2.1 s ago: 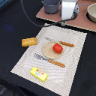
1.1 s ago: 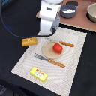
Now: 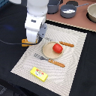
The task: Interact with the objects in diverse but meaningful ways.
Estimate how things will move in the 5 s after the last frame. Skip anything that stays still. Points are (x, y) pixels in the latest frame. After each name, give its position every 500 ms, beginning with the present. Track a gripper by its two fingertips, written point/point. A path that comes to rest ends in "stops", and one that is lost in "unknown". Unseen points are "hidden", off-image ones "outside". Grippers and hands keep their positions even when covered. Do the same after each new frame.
toy bread loaf: (29, 42) (29, 42) (29, 42) hidden (28, 44) (31, 41) (38, 33) (50, 19) (56, 17) (58, 21) (57, 26)
gripper: (35, 39)/(39, 30) (32, 41)/(34, 32) (30, 44)/(32, 34) (29, 46)/(30, 36) (29, 47)/(29, 39) (31, 45)/(30, 39) (39, 32)/(37, 26) (52, 18)/(49, 14) (59, 17)/(55, 13) (61, 22)/(58, 17) (60, 27)/(57, 22)

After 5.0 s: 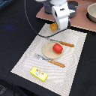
toy bread loaf: (57, 26) (57, 29) (57, 31) (57, 31) (57, 31) hidden hidden hidden hidden hidden hidden
gripper: (60, 27)/(57, 22) (59, 29)/(56, 23) (62, 30)/(59, 21) (62, 27)/(65, 18) (64, 27)/(70, 18) (64, 35)/(71, 26) (59, 46)/(68, 36) (57, 46)/(66, 37) (55, 49)/(64, 40) (53, 51)/(62, 43) (52, 52)/(60, 44)

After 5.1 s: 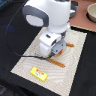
red tomato: (58, 49) (59, 49) (63, 42) (67, 30) (68, 20) (68, 11) (65, 3) hidden hidden hidden hidden
gripper: (52, 53)/(60, 44) (53, 51)/(58, 47) (58, 45)/(64, 40) (61, 32)/(66, 27) (63, 20)/(68, 16) (63, 12)/(67, 8) (61, 3)/outside outside outside outside outside

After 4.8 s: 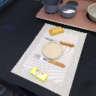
gripper: outside outside outside outside outside (56, 1)/outside (55, 4)/outside (54, 6)/outside (53, 6)/outside (53, 7)/(56, 0) (54, 9)/(56, 2)

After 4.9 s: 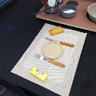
gray two-handled pot: (51, 6) (51, 6) (52, 6) (54, 6) (56, 6) (52, 5) (49, 6) (48, 9) (46, 12) (40, 19) (34, 27)
gray long-handled saucepan: (69, 11) (69, 11) (69, 11) (70, 11) (71, 12) stops
gripper: (54, 8)/(56, 2) (53, 11)/(56, 4) (53, 12)/(56, 6) (54, 11)/(55, 9) (54, 11)/(54, 10) (52, 10)/(52, 10) (49, 9)/(49, 9) (49, 12)/(49, 12) (46, 17)/(46, 17) (40, 25)/(40, 25) (32, 33)/(32, 33)

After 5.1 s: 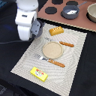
gray two-handled pot: (33, 28) (29, 36) (28, 40) (28, 40) (28, 40) (28, 40) (28, 40) hidden (28, 40) stops
gripper: (31, 34)/(31, 34) (26, 42)/(26, 42) (25, 47)/(25, 47) (23, 44)/(27, 38) (22, 40)/(31, 30) (23, 41)/(34, 30) (25, 50)/(39, 39) (29, 61)/(44, 50) (32, 71)/(45, 59) (32, 74)/(44, 63) (30, 76)/(42, 66)

